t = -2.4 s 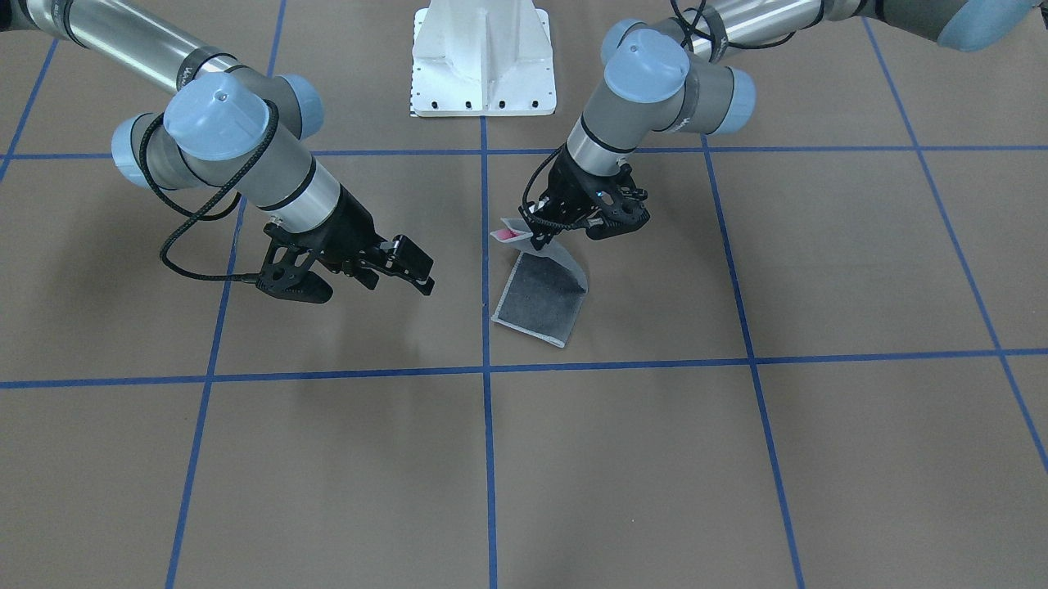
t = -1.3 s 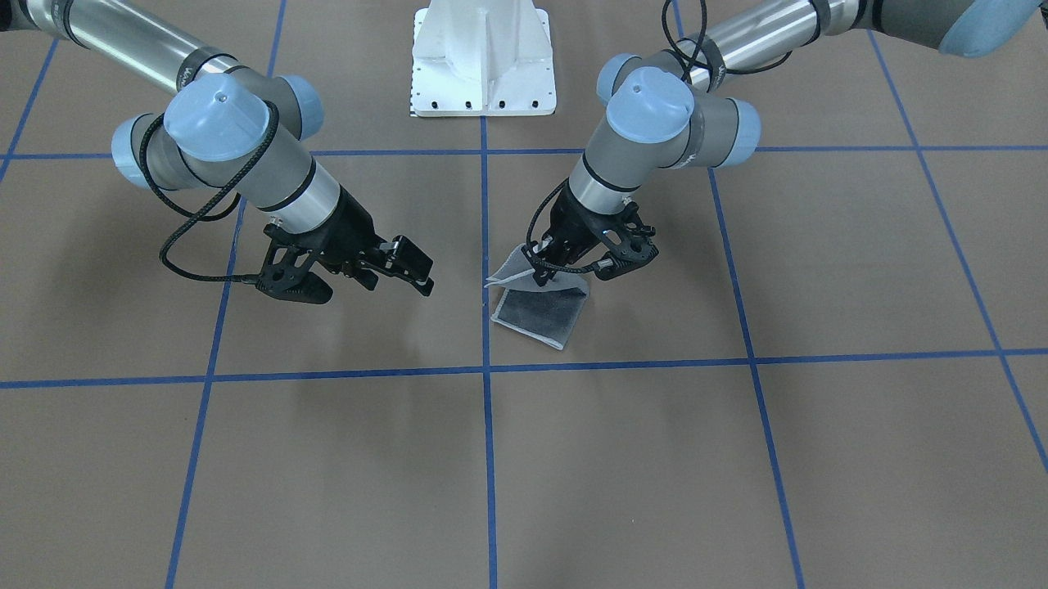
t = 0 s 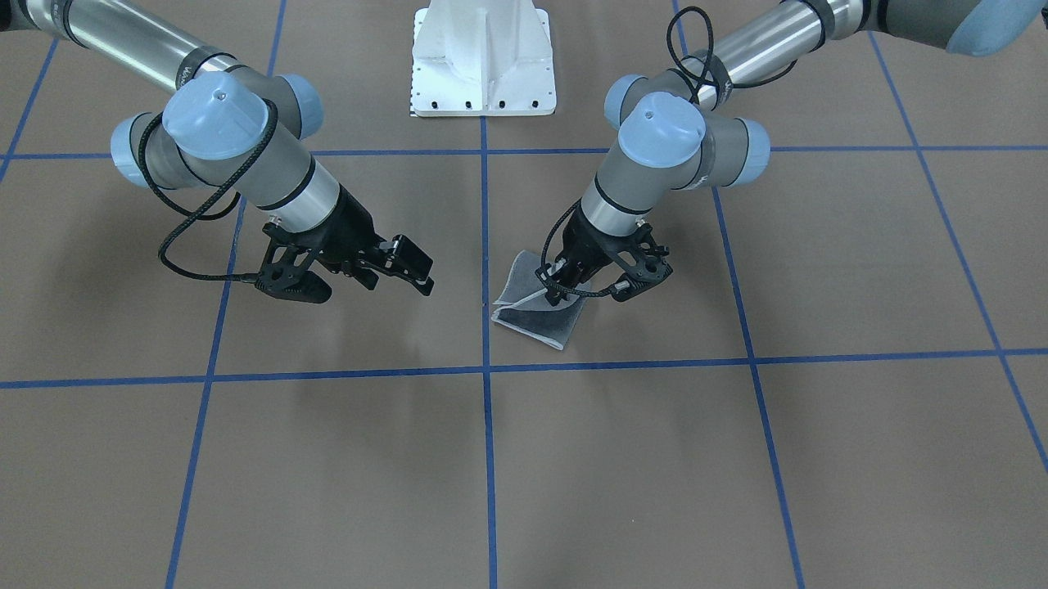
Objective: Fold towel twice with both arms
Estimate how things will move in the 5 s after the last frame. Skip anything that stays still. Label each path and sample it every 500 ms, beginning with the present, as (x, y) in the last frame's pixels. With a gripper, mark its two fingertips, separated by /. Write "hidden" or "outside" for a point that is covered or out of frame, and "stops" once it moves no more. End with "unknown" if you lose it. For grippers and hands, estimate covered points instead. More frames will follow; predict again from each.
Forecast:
robot's left gripper: (552, 302)/(551, 302) (549, 307)/(549, 308) (549, 315)/(524, 329) (562, 313)/(521, 337) (560, 316)/(521, 340) (551, 323)/(511, 348) (550, 341)/(510, 366) (564, 359)/(525, 386) (628, 377)/(589, 409) (806, 376)/(770, 398) (998, 354)/(948, 357)
robot's right gripper: (429, 292)/(378, 287) (427, 292)/(377, 287) (426, 293)/(375, 288) (425, 293)/(375, 288) (425, 294)/(374, 289) (422, 294)/(371, 289) (419, 294)/(368, 289) (418, 294)/(368, 289) (374, 316)/(321, 310) (286, 343)/(226, 339) (154, 351)/(86, 352)

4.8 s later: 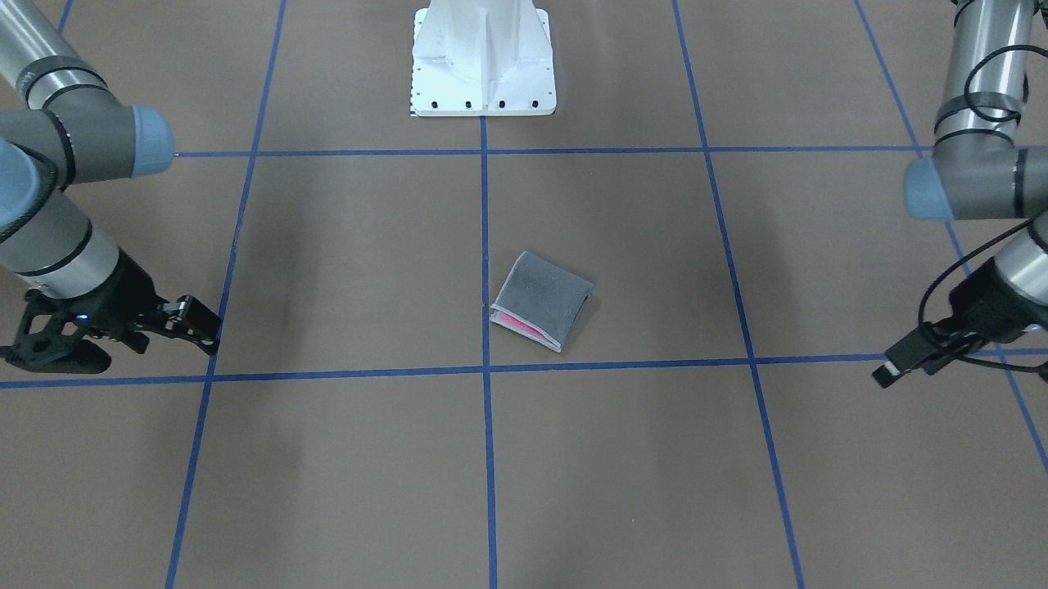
robot's left gripper: (924, 370)/(881, 380) outside/(1013, 324) outside outside outside outside outside outside outside stops
robot's right gripper: (213, 350)/(149, 349) (66, 344)/outside outside outside outside outside outside stops

